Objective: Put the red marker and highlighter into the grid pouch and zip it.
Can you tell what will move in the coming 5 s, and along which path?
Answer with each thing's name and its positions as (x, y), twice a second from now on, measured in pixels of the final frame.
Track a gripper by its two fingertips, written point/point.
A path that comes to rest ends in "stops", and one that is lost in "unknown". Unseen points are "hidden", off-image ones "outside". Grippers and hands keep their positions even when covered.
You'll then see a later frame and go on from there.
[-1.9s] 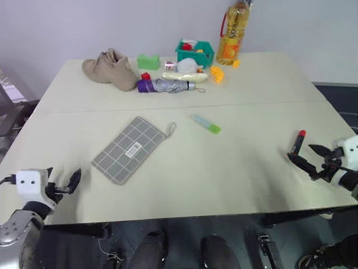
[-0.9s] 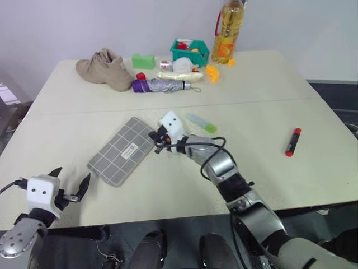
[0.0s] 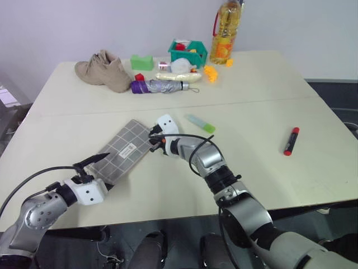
gray grid pouch: (124, 154) (129, 148) (142, 142) (154, 142) (153, 139) (153, 139) (155, 140) (158, 141) (162, 140) (171, 139) (181, 137)
left gripper: (110, 153)/(116, 180) (119, 152)/(123, 168) (132, 152)/(134, 157) (146, 152)/(148, 156) (150, 151)/(152, 155) (149, 150)/(151, 154) (148, 151)/(150, 154) (148, 151)/(152, 154) (150, 150)/(154, 153) (155, 147)/(159, 150) (165, 143)/(168, 147)
right gripper: (149, 138)/(150, 136) (160, 134)/(166, 127) (176, 133)/(189, 120) (186, 130)/(190, 125) (179, 132)/(181, 129) (180, 134)/(185, 128) (182, 136)/(193, 126) (187, 135)/(194, 127) (183, 135)/(184, 133) (170, 147)/(172, 145) (164, 155)/(165, 153)

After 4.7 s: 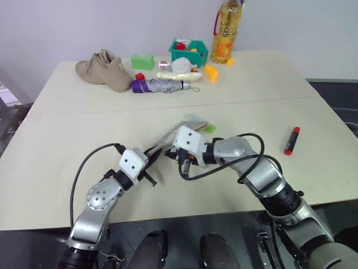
gray grid pouch: (176, 138) (185, 137) (185, 138) (159, 124) (152, 127) (155, 126) (160, 124) (165, 128) (178, 142) (182, 145) (186, 136)
green highlighter: (201, 123) (201, 123) (201, 123) (201, 123) (202, 123) (207, 120) (208, 119) (201, 125) (201, 145) (194, 146) (194, 135)
left gripper: (158, 145)/(162, 149) (169, 142)/(172, 146) (170, 144)/(173, 147) (147, 133)/(151, 137) (141, 136)/(144, 140) (143, 135)/(147, 139) (148, 133)/(151, 136) (153, 136)/(157, 140) (168, 150)/(169, 155) (171, 153)/(171, 159) (171, 144)/(173, 149)
right gripper: (164, 154)/(166, 151) (163, 156)/(164, 154) (163, 159)/(164, 156) (178, 146)/(182, 129) (199, 132)/(208, 122) (208, 128)/(213, 122) (212, 128)/(218, 120) (205, 134)/(211, 126) (203, 152)/(206, 141) (207, 156)/(209, 139) (247, 150)/(254, 138)

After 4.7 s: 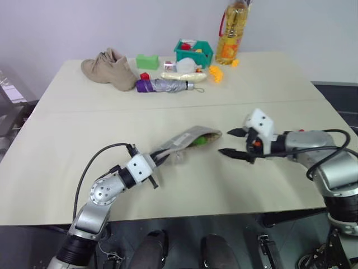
gray grid pouch: (185, 141) (187, 133) (187, 129) (186, 130) (187, 132) (193, 136) (198, 139) (205, 124) (209, 112) (202, 123) (191, 143)
green highlighter: (194, 140) (194, 131) (194, 128) (194, 128) hidden hidden hidden (220, 109) hidden hidden hidden
red and black marker: (297, 143) (297, 143) (268, 133) (233, 126) (219, 135) (208, 141) (200, 144) hidden hidden hidden hidden
left gripper: (170, 149)/(171, 154) (172, 141)/(174, 145) (173, 137)/(175, 142) (172, 138)/(174, 142) (173, 140)/(175, 145) (179, 144)/(180, 149) (184, 147)/(184, 152) (188, 133)/(191, 136) (190, 122)/(194, 125) (175, 128)/(182, 137) (150, 140)/(164, 157)
right gripper: (218, 150)/(227, 133) (266, 150)/(272, 142) (265, 140)/(270, 135) (240, 134)/(244, 128) (227, 141)/(230, 135) (213, 143)/(214, 138) (199, 147)/(201, 138) (201, 144)/(210, 126) (198, 131)/(204, 121) (208, 135)/(214, 129) (230, 154)/(239, 142)

